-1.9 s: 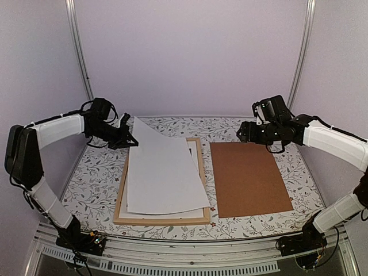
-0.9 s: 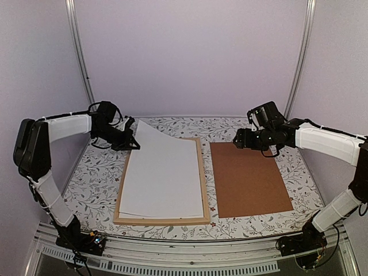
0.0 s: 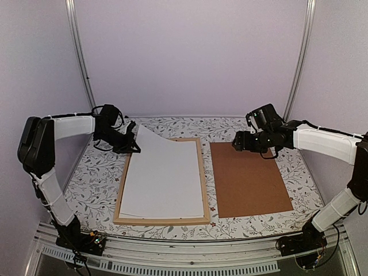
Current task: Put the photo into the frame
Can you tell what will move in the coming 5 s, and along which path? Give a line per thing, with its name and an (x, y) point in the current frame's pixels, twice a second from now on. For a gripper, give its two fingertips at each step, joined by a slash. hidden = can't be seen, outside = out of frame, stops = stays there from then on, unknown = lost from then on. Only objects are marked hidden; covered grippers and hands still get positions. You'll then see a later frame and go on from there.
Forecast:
robot's left gripper: (139, 151)/(139, 151) (139, 152)/(139, 151) (137, 152)/(140, 151) (135, 153)/(140, 152) (130, 155)/(136, 154) (127, 150)/(136, 150) (143, 144)/(151, 144) (152, 157)/(160, 157) (151, 160)/(159, 160) (150, 160)/(159, 161) (146, 134)/(163, 137)
robot's right gripper: (233, 144)/(250, 146) (232, 145)/(252, 147) (232, 145)/(252, 147) (232, 146)/(252, 148) (232, 147)/(251, 149) (232, 149)/(252, 151) (233, 150)/(252, 152) (233, 153)/(253, 155) (233, 153)/(252, 155) (233, 153)/(252, 155) (236, 154)/(256, 156)

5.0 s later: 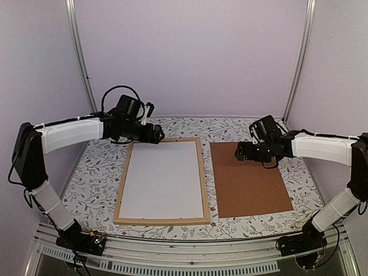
robot's left gripper: (146, 135)/(163, 137) (150, 129)/(168, 130) (186, 147)/(202, 148) (212, 166)/(230, 168) (212, 178)/(231, 182) (209, 176)/(229, 180) (213, 178)/(233, 181) stops
robot's right gripper: (236, 154)/(256, 156) (253, 150)/(273, 154) (273, 157)/(290, 164) (273, 164)/(289, 173) (271, 166)/(287, 175) (271, 166)/(286, 175) (269, 166)/(282, 175) (268, 165)/(282, 175) (268, 164)/(280, 173) (268, 159)/(279, 169) (272, 164)/(287, 173)

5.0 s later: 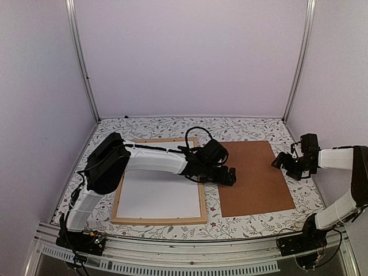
white photo sheet: (160, 179) (160, 179) (159, 178) (156, 177) (153, 176) stops
wooden picture frame: (160, 179) (160, 179) (159, 179) (156, 178) (153, 177) stops
brown backing board: (250, 177) (248, 177) (246, 177) (244, 175) (241, 172) (238, 163) (236, 157) (231, 155) (227, 152) (231, 156) (256, 167)
robot's left gripper: (213, 177)/(233, 180) (214, 178)/(234, 180) (213, 178)/(233, 179) (209, 176)/(229, 176) (205, 173)/(224, 173) (203, 172)/(223, 172) (202, 171)/(222, 169) (201, 169)/(221, 166) (203, 179)/(222, 177) (197, 167)/(217, 165) (193, 155)/(212, 152)
robot's right gripper: (272, 164)/(287, 173) (270, 166)/(284, 175) (270, 167)/(282, 176) (269, 168)/(279, 177) (269, 162)/(276, 171) (271, 145)/(274, 153) (265, 133)/(268, 140) (253, 120)/(255, 127) (229, 127)/(231, 133) (228, 126)/(230, 133) (233, 135)/(240, 144)

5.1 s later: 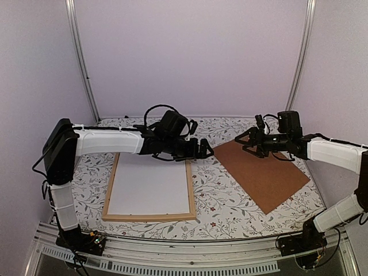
brown backing board: (261, 169) (264, 167) (264, 167) (257, 169) (253, 169) (250, 169) (247, 169) (244, 165) (241, 162) (239, 158) (237, 155)
robot's left gripper: (193, 155)/(212, 153) (194, 164)/(213, 162) (200, 173)/(219, 172) (202, 174)/(221, 173) (207, 173)/(226, 172) (210, 168)/(228, 166) (212, 169)/(229, 167) (207, 170)/(224, 167) (205, 171)/(222, 168) stops
robot's right gripper: (236, 139)/(243, 148) (267, 150)/(282, 158) (284, 150)/(299, 158) (282, 153)/(295, 161) (276, 164)/(287, 174) (275, 161)/(285, 171) (273, 160)/(281, 171) (274, 151)/(278, 162) (276, 143)/(277, 151) (273, 138)/(273, 144) (271, 133)/(270, 138)

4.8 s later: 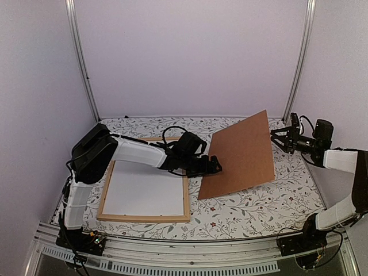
brown backing board: (238, 156) (237, 154) (235, 153) (233, 152) (233, 152) (235, 153) (236, 154) (239, 153) (240, 143) (237, 132) (234, 133)
robot's left gripper: (204, 173)/(222, 170) (204, 174)/(222, 171) (205, 175)/(222, 171) (207, 175)/(224, 170) (209, 175)/(226, 171) (211, 177)/(228, 173) (211, 178)/(228, 174) (211, 178)/(228, 175) (186, 148)/(204, 146) (110, 151)/(128, 144) (102, 166)/(119, 158)
robot's right gripper: (271, 133)/(271, 139) (268, 129)/(268, 135) (263, 124)/(264, 129) (259, 122)/(260, 127) (254, 126)/(255, 132) (253, 128)/(256, 134) (254, 131)/(256, 134) (257, 135)/(257, 135) (263, 117)/(263, 118) (261, 111)/(261, 111) (259, 114)/(260, 114)

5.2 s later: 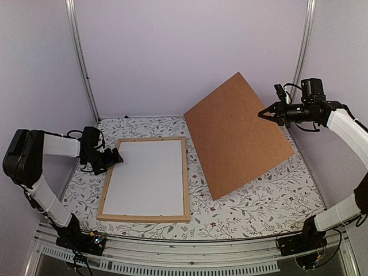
white photo sheet: (147, 177) (167, 181) (176, 183) stops
wooden picture frame: (147, 178) (167, 182) (176, 183) stops
brown backing board: (233, 134) (233, 135) (225, 150) (203, 168) (187, 169) (184, 168) (181, 168) (179, 169) (177, 171) (176, 172) (175, 173)
robot's left gripper: (107, 170)/(123, 161) (127, 177)/(144, 169) (132, 170)/(150, 162) (122, 152)/(140, 144) (120, 151)/(138, 143) (122, 152)/(140, 145) (123, 154)/(141, 147) (123, 154)/(141, 147) (125, 155)/(142, 148) (125, 156)/(142, 149) (125, 160)/(142, 153)
robot's right gripper: (259, 115)/(260, 115) (260, 116)/(260, 116) (258, 133)/(258, 133) (233, 149)/(233, 149) (218, 153)/(218, 154) (213, 156)/(213, 156) (209, 155)/(209, 155) (206, 156)/(206, 156) (204, 157)/(204, 158) (203, 159)/(203, 159) (201, 162)/(203, 164)

